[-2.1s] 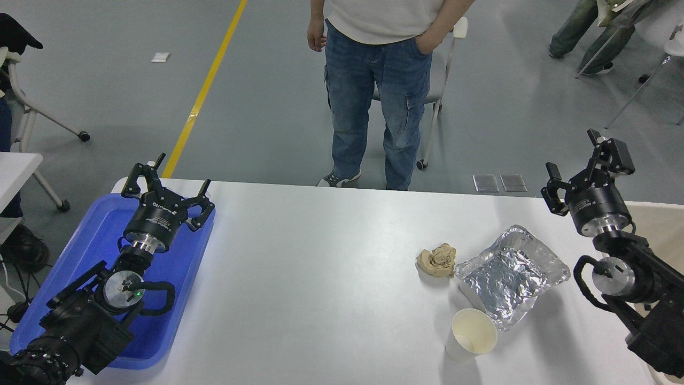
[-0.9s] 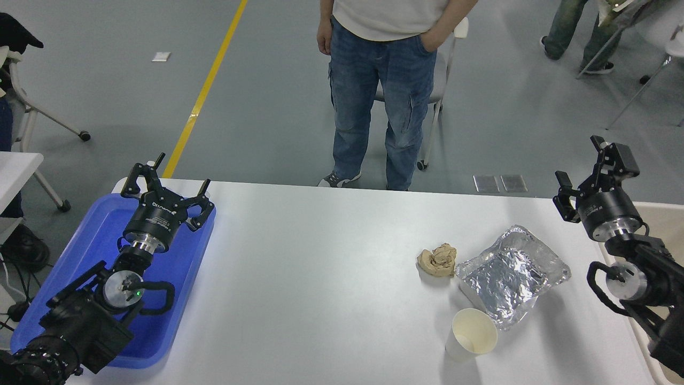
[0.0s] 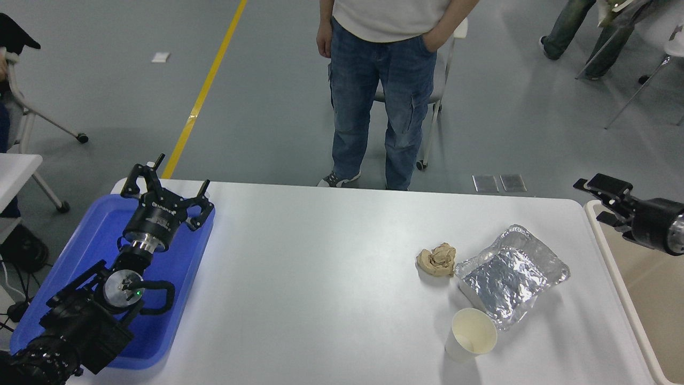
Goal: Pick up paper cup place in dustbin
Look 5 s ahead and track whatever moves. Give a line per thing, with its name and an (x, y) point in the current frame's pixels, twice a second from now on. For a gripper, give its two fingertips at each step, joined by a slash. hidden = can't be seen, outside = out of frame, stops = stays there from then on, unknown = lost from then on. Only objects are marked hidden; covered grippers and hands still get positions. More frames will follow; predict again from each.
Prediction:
white paper cup: (471, 335) (471, 335) (471, 335) (471, 335) (471, 335) (471, 335) (471, 335) (471, 335) (470, 335) (469, 337) (485, 306)
robot's right gripper: (576, 188)/(598, 218) (573, 228)/(619, 248) (573, 209)/(631, 211) (568, 196)/(628, 193) (554, 231)/(604, 229) (520, 305)/(570, 306) (498, 328)/(537, 331) (479, 320)/(512, 326) (488, 334)/(494, 335) (492, 347)/(492, 347) (512, 313)/(512, 313)

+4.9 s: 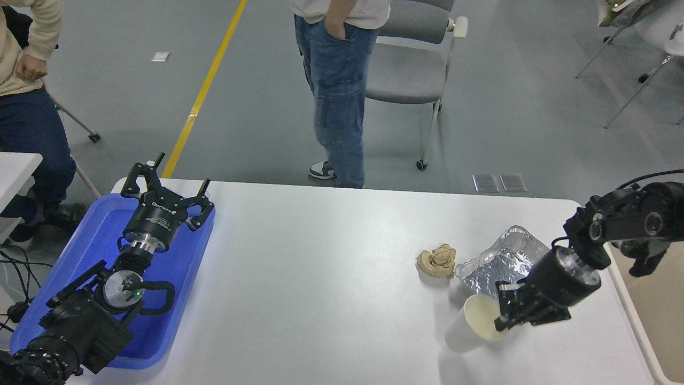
white paper cup: (477, 323) (518, 238) (544, 164) (570, 159) (635, 172) (682, 201) (683, 240) hidden hidden hidden hidden
robot's right gripper: (503, 327)/(503, 327) (548, 237)/(548, 237) (577, 166)/(577, 166) (600, 161)/(600, 161) (679, 177)/(679, 177) outside outside outside outside outside outside

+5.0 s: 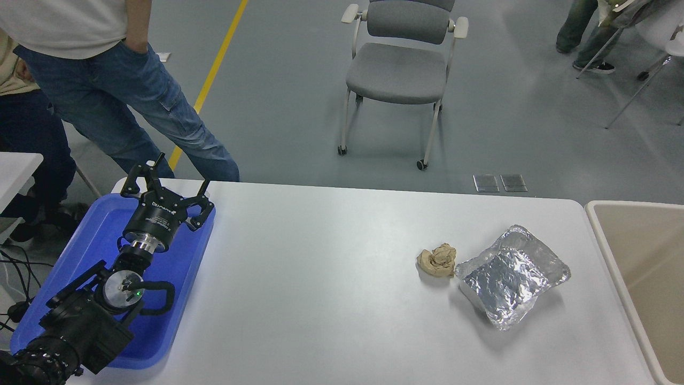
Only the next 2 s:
robot's right gripper: outside outside (667, 253)/outside (634, 240)/outside (605, 204)/(672, 211)

